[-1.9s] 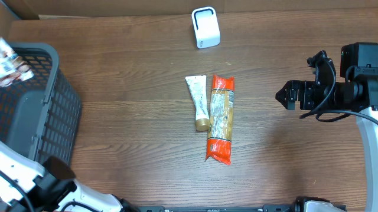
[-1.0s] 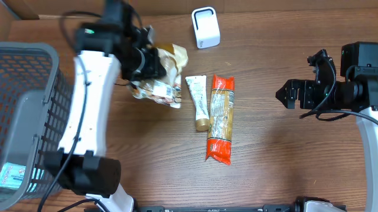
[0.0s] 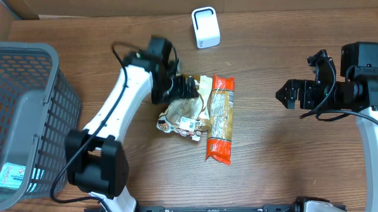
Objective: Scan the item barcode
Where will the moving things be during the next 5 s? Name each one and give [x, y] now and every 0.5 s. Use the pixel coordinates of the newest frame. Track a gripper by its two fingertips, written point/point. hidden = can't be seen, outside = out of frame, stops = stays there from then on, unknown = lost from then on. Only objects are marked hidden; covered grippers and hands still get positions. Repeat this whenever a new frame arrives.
beige and brown food pouch: [186, 107] [165, 103] stops
teal wipes packet: [11, 176] [11, 176] [11, 176] [11, 176] hidden hidden hidden [25, 175] hidden [24, 163] [9, 124]
robot's left gripper: [171, 97]/[196, 94] [143, 56]/[178, 56] outside/[24, 57] outside [0, 164]/[14, 132] [7, 175]/[23, 145] [15, 182]/[29, 153] [14, 190]/[27, 160] [22, 184]/[31, 165] [28, 168]/[28, 167] [5, 119]/[5, 117]

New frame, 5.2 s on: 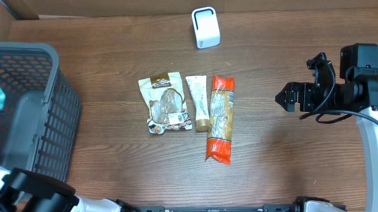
teal wipes packet: [0, 99] [39, 34] [147, 82] [171, 133] [180, 155] stops
orange-ended spaghetti pack: [221, 119] [221, 119] [221, 119] [221, 119] [221, 119] [221, 119] [221, 119] [221, 119] [221, 118] [220, 117] [237, 114]
robot's left gripper: outside [53, 52]/[56, 50] [145, 94]/[152, 94] [158, 120]/[184, 120] [161, 93]/[190, 94] [158, 70]/[189, 72] [149, 70]/[181, 69] [144, 71]/[175, 68] stops
robot's right gripper: [276, 99]/[305, 101] [276, 99]/[305, 101] [276, 98]/[305, 100] [276, 98]/[305, 100] [267, 96]/[291, 98] [233, 97]/[257, 100] [218, 108]/[241, 111] [218, 114]/[241, 117] [219, 118]/[235, 121] [222, 117]/[227, 118] [239, 113]/[242, 114]

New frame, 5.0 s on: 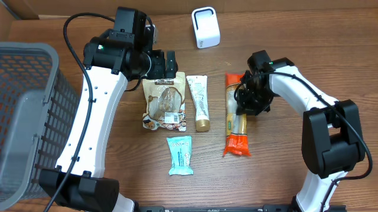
orange-ended spaghetti pack: [237, 114] [261, 119] [260, 119] [260, 119] [260, 119] [260, 118] [259, 118] [247, 124] [246, 122] stops
robot's right gripper: [239, 113]/[242, 114] [261, 117]/[268, 116] [226, 121]/[253, 117] [252, 101]/[276, 108] [253, 115]/[270, 119] [255, 121]/[259, 122] [260, 113]/[260, 113] [240, 120]/[256, 116] [232, 110]/[259, 107] [236, 122]/[257, 122] [242, 128]/[245, 128]

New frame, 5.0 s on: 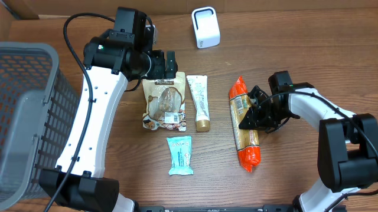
orange-ended spaghetti pack: [244, 123] [243, 122] [242, 121] [242, 120] [242, 120] [241, 115] [235, 87] [230, 59] [225, 33] [224, 21] [225, 15]
robot's right gripper: [242, 128]/[245, 128] [255, 114]/[259, 113] [235, 124]/[262, 116] [225, 124]/[251, 117] [235, 130]/[252, 125] [242, 129]/[246, 127] [229, 84]/[233, 84] [224, 62]/[228, 62] [221, 42]/[225, 41] [228, 26]/[232, 24] [231, 22]/[234, 19]

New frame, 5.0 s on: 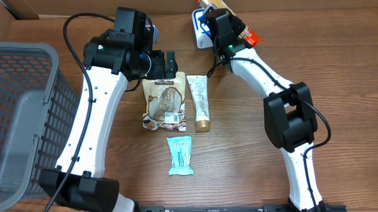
orange-ended spaghetti pack: [226, 15] [226, 21] [227, 21] [229, 28] [292, 51] [332, 75] [328, 93] [328, 97] stops
robot's right gripper: [231, 23]/[234, 20] [233, 28]/[236, 25] [234, 27]/[236, 24] [234, 42]/[237, 39] [302, 40]/[308, 41] [320, 86]/[322, 90] [311, 79]/[328, 102] [264, 59]/[288, 71] [203, 87]/[226, 87] [195, 104]/[217, 99] [192, 111]/[210, 100]

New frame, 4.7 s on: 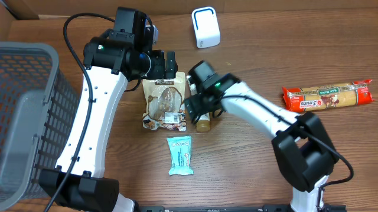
white tube with gold cap: [200, 103] [200, 103] [211, 98] [220, 90] [226, 84] [226, 84] [225, 92] [225, 95] [225, 95] [222, 96] [219, 100]
robot's right gripper: [190, 110]/[212, 101] [195, 112]/[212, 102] [215, 110]/[235, 101] [233, 88]/[258, 85] [222, 66]/[242, 82] [223, 79]/[232, 98] [217, 95]/[237, 104] [226, 88]/[248, 92] [219, 91]/[234, 92] [219, 95]/[228, 97] [218, 101]/[220, 101]

